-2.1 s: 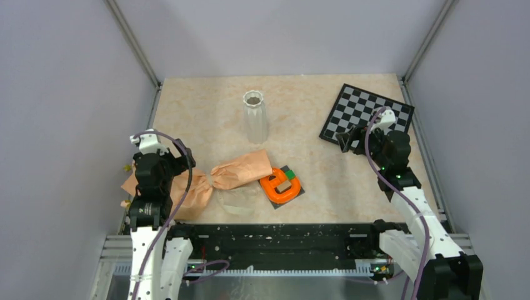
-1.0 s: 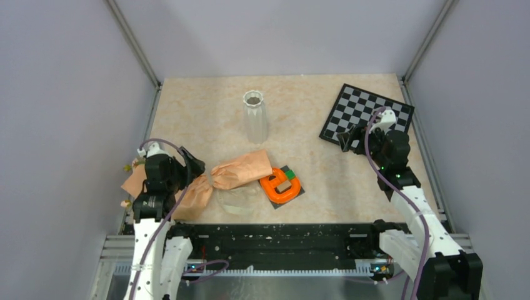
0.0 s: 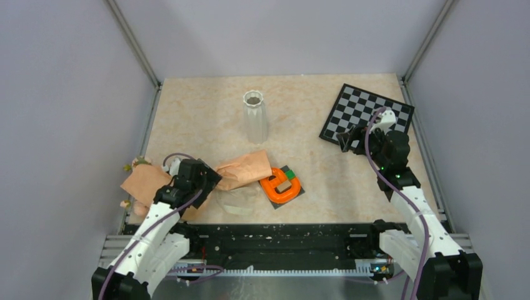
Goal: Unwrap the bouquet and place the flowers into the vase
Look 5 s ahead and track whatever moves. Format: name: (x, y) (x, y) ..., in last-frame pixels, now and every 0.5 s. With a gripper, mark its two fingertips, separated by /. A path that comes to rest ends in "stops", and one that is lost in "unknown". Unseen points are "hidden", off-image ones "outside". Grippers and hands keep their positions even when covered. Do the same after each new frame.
flower bouquet in peach paper: (189, 184) (181, 179) (178, 171) (176, 168) (176, 168) (176, 168) (176, 166) (178, 164) (184, 165) (190, 169) (195, 173)
cream ribbon: (231, 199) (225, 196) (223, 188) (222, 183) (222, 183) (221, 183) (220, 182) (217, 184) (219, 188) (226, 193) (232, 198)
robot's left gripper: (205, 195)/(220, 177) (191, 189)/(206, 171) (189, 179)/(203, 165) (193, 176)/(207, 163) (196, 174)/(202, 154) (194, 174)/(197, 155) (189, 168)/(192, 159) (188, 164)/(188, 164) (206, 165)/(206, 165) (212, 182)/(215, 180) (214, 185)/(220, 170)

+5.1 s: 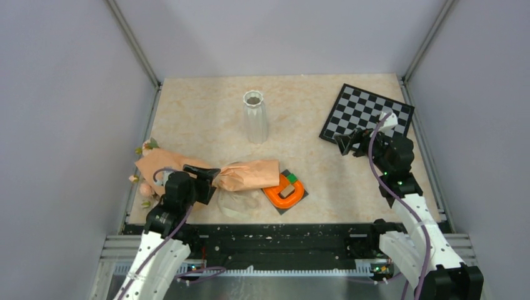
flower bouquet in peach paper: (197, 174) (196, 173) (194, 172) (191, 171) (187, 170) (192, 171) (201, 174) (207, 177) (207, 181) stops
cream ribbon: (234, 199) (234, 198) (234, 197) (231, 193) (228, 189) (232, 193) (230, 202) (229, 210) (231, 213) stops
robot's left gripper: (215, 186)/(218, 170) (217, 191)/(220, 173) (214, 186)/(216, 170) (208, 182)/(212, 167) (204, 174)/(207, 170) (212, 174)/(212, 174) (219, 178)/(219, 178) (222, 185)/(222, 185) (205, 183)/(222, 174) (174, 174)/(195, 160) (159, 168)/(178, 149)
robot's right gripper: (335, 135)/(353, 131) (335, 135)/(352, 132) (335, 135)/(352, 132) (334, 136)/(351, 132) (334, 137)/(351, 132) (333, 137)/(350, 132) (305, 149)/(320, 138) (246, 178)/(259, 162) (230, 185)/(243, 170) (223, 191)/(234, 175) (219, 198)/(228, 180)

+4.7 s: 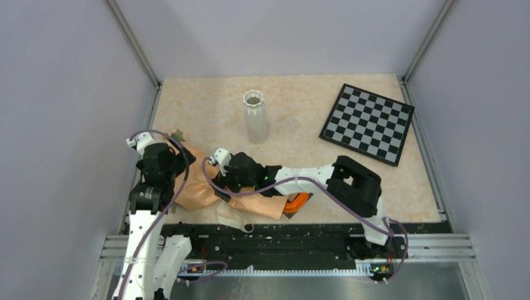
flower bouquet in peach paper: (207, 183) (206, 185) (206, 186) (211, 148) (237, 103) (242, 93) (239, 96) (233, 97) (227, 102) (224, 107) (225, 110)
cream ribbon: (231, 215) (233, 218) (234, 220) (217, 184) (236, 157) (242, 162) (251, 171) (253, 176) (255, 180) stops
robot's left gripper: (167, 168)/(187, 152) (157, 170)/(175, 150) (161, 166)/(180, 148) (173, 140)/(196, 132) (205, 138)/(220, 149) (227, 128)/(232, 138) (248, 121)/(255, 132) (251, 118)/(255, 130) (251, 124)/(253, 138) (243, 123)/(246, 137) (245, 126)/(246, 129)
robot's right gripper: (215, 193)/(225, 176) (216, 200)/(224, 182) (219, 194)/(222, 188) (216, 166)/(218, 163) (247, 120)/(250, 118) (250, 124)/(251, 121) (249, 129)/(250, 126) (248, 135)/(248, 132) (245, 144)/(245, 140) stops

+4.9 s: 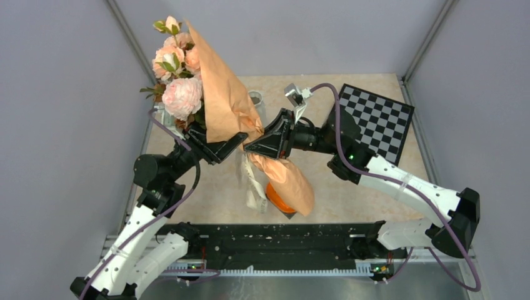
flower bouquet in peach paper: (224, 110) (231, 112) (212, 113) (204, 131) (211, 140) (221, 145) stops
cream ribbon: (253, 181) (250, 171) (234, 166) (225, 170) (227, 169) (232, 166) stops
robot's left gripper: (245, 125)/(246, 131) (243, 126)/(245, 127) (224, 124)/(227, 124) (213, 138)/(216, 136) (218, 147)/(220, 146) (224, 144)/(228, 142) (214, 141)/(234, 132) (204, 137)/(225, 129) (210, 168)/(229, 159) (214, 177)/(231, 167) (217, 178)/(233, 167)
robot's right gripper: (243, 146)/(244, 143) (248, 151)/(255, 138) (274, 136)/(290, 123) (301, 122)/(320, 116) (311, 121)/(330, 119) (314, 122)/(332, 121) (318, 120)/(336, 120) (315, 129)/(331, 127) (294, 152)/(304, 151) (255, 169)/(265, 167) (246, 160)/(253, 158)

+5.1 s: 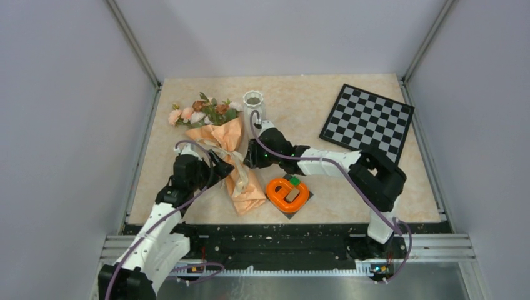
robot's left gripper: (217, 177)/(233, 166) (216, 178)/(233, 167) (213, 178)/(230, 167) (209, 181)/(227, 169) (213, 186)/(225, 178) (219, 185)/(226, 179) (221, 183)/(226, 180) (221, 177)/(221, 177) (213, 168)/(213, 168) (211, 173)/(211, 173) (209, 173)/(209, 173)
robot's right gripper: (244, 162)/(251, 161) (244, 164)/(245, 163) (252, 148)/(256, 146) (258, 146)/(269, 141) (268, 160)/(279, 157) (268, 160)/(279, 157) (274, 163)/(286, 160) (276, 164)/(287, 161) (262, 163)/(270, 158) (255, 164)/(262, 160) (250, 163)/(255, 160)

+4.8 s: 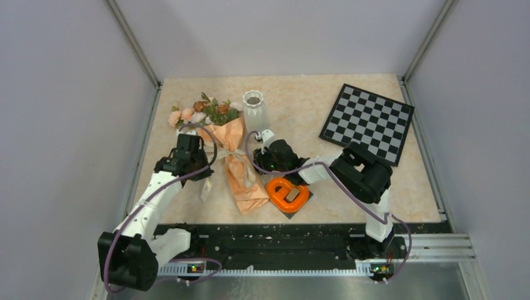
robot's left gripper: (210, 173)/(210, 173) (209, 174)/(209, 174) (207, 175)/(207, 175) (201, 177)/(201, 177) (194, 172)/(194, 172) (188, 164)/(188, 164) (187, 165)/(187, 165) (184, 164)/(184, 164) (179, 165)/(179, 165) (175, 165)/(175, 165) (171, 165)/(171, 165)
robot's right gripper: (252, 164)/(257, 161) (248, 162)/(252, 159) (248, 160)/(249, 160) (250, 157)/(250, 157) (255, 159)/(256, 159) (258, 153)/(258, 153) (263, 153)/(263, 153) (264, 154)/(264, 154) (265, 153)/(265, 153) (268, 153)/(268, 153) (273, 151)/(274, 151)

